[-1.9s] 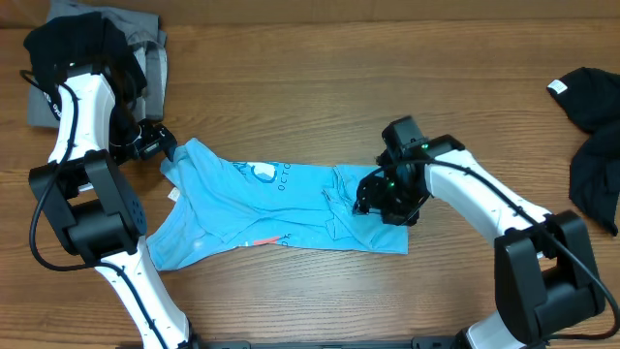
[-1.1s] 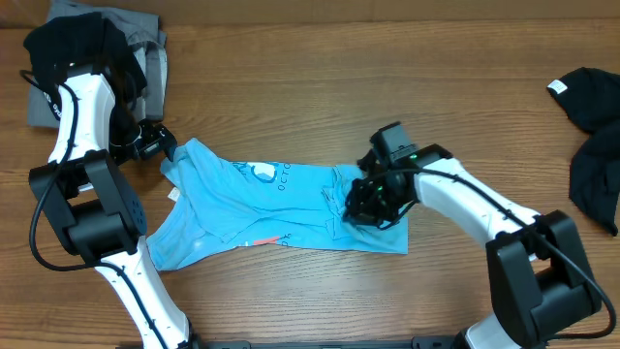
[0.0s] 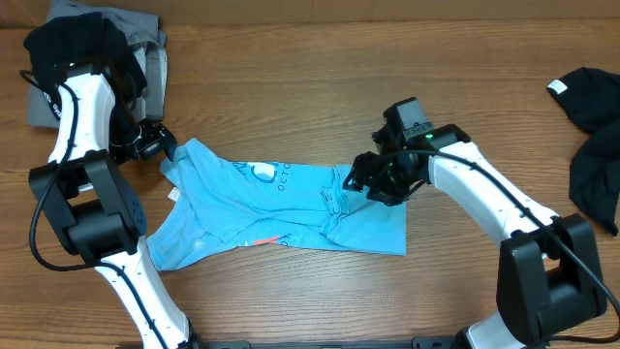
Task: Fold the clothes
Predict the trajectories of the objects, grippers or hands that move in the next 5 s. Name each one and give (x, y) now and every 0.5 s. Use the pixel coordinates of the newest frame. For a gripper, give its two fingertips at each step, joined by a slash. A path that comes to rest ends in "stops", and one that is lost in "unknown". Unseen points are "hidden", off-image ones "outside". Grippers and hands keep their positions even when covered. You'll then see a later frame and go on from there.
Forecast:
robot's left gripper: (133, 187)/(172, 161) (133, 186)/(172, 160) (133, 186)/(172, 160) (133, 186)/(172, 160) (134, 176)/(173, 152) (146, 186)/(178, 160) (141, 189)/(173, 164) (104, 199)/(151, 172) (139, 197)/(178, 178) (165, 194)/(197, 179) (202, 190)/(229, 182)
robot's right gripper: (343, 188)/(366, 196) (334, 203)/(356, 210) (320, 201)/(342, 207) (290, 200)/(308, 205) (372, 156)/(410, 177) (419, 150)/(456, 171) (421, 155)/(460, 173) stops

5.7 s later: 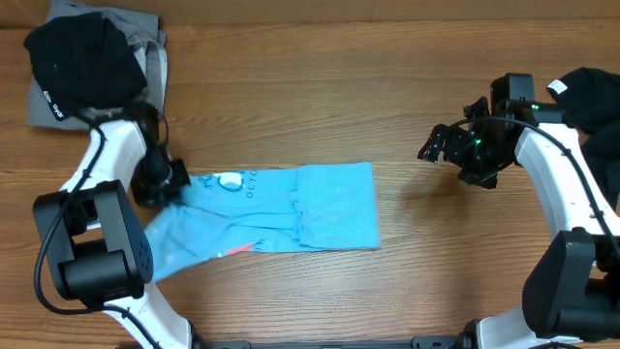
light blue t-shirt: (260, 212) (276, 209) (292, 206) (294, 206) stops
robot's left gripper: (177, 206)/(179, 206) (209, 156)/(211, 156) (291, 174)/(292, 174) (311, 192)/(319, 193) (314, 178)/(359, 186) (284, 145)/(327, 150) (327, 170)/(341, 172) (361, 169)/(374, 170) (281, 142)/(324, 145) (230, 161)/(273, 160) (253, 183)/(290, 182)
robot's right gripper: (419, 157)/(458, 175) (411, 179)/(447, 198) stops

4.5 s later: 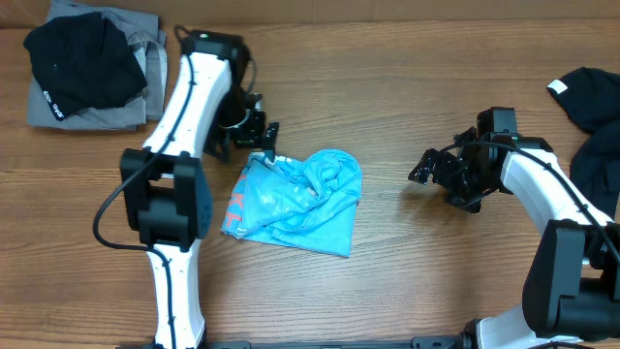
light blue t-shirt: (296, 203) (296, 203) (297, 203) (297, 204) (297, 203) (296, 203) (296, 203) (297, 203) (300, 204) (307, 207) (308, 207)
robot's left gripper: (230, 161)/(273, 160) (253, 183)/(290, 182) (278, 185)/(278, 185) (309, 203)/(310, 203) (308, 214)/(340, 220) (274, 162)/(307, 160) (298, 184)/(333, 184) (330, 177)/(330, 177) (364, 180)/(368, 181) (349, 175)/(382, 179) (322, 190)/(354, 203)

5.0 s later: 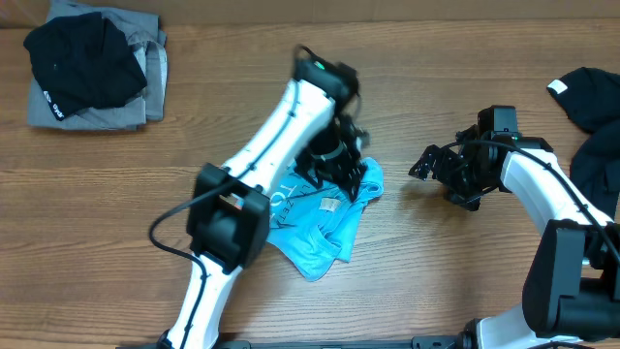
light blue t-shirt: (308, 207) (308, 207) (308, 207) (308, 207) (308, 207) (308, 207) (308, 207) (308, 207) (308, 207) (322, 211) (320, 199)
robot's left gripper: (322, 190)/(354, 203) (326, 203)/(355, 221) (327, 209)/(352, 224) (341, 222)/(341, 222) (355, 219)/(365, 225) (366, 219)/(372, 224) (292, 167)/(315, 175) (233, 160)/(270, 162) (226, 184)/(253, 177) (278, 206)/(297, 201) (284, 194)/(286, 194)
robot's right gripper: (410, 174)/(444, 196) (410, 174)/(444, 196) (440, 174)/(471, 202) (449, 176)/(479, 206) stops

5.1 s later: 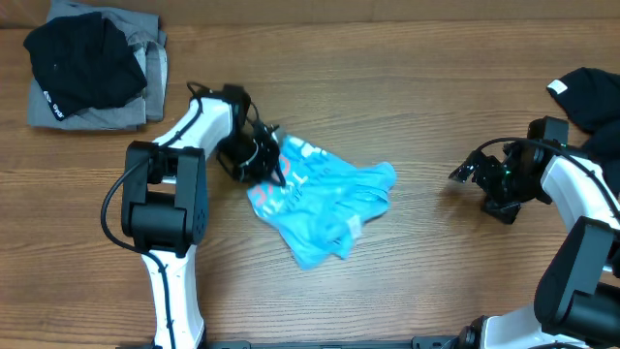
light blue t-shirt: (319, 196) (266, 130) (217, 90) (171, 60) (153, 57) (134, 56) (120, 59) (105, 61) stops
robot's left gripper: (279, 182)/(281, 181) (222, 106)/(224, 106) (174, 62)/(176, 62) (143, 41)/(145, 41) (106, 38)/(108, 37) (86, 23)/(88, 22) (50, 29)/(54, 27) (27, 56)/(37, 50) (3, 80)/(28, 61) (104, 49)/(122, 38) (94, 60)/(104, 53)
robot's right gripper: (450, 178)/(481, 207) (449, 182)/(480, 212) (448, 187)/(479, 217) (448, 188)/(479, 218) (447, 188)/(479, 218) (447, 188)/(478, 219) (447, 189)/(478, 221) (446, 194)/(477, 226) stops

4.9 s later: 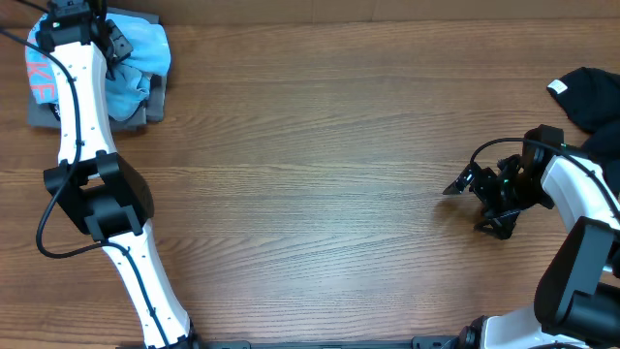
robot's left gripper: (96, 64)/(111, 54) (100, 54)/(102, 52) (88, 28)/(92, 24) (66, 34)/(74, 29) (43, 48)/(54, 42) (47, 76)/(66, 65) (29, 81)/(51, 67) (25, 8)/outside (110, 44)/(165, 29) stops
robot's right gripper: (444, 194)/(475, 226) (444, 195)/(474, 228) (444, 197)/(474, 230) (443, 199)/(474, 233) (444, 196)/(474, 230) (443, 198)/(474, 231) (443, 198)/(474, 231) (447, 191)/(478, 225) (432, 204)/(475, 220) (436, 216)/(481, 227) (439, 213)/(485, 224)

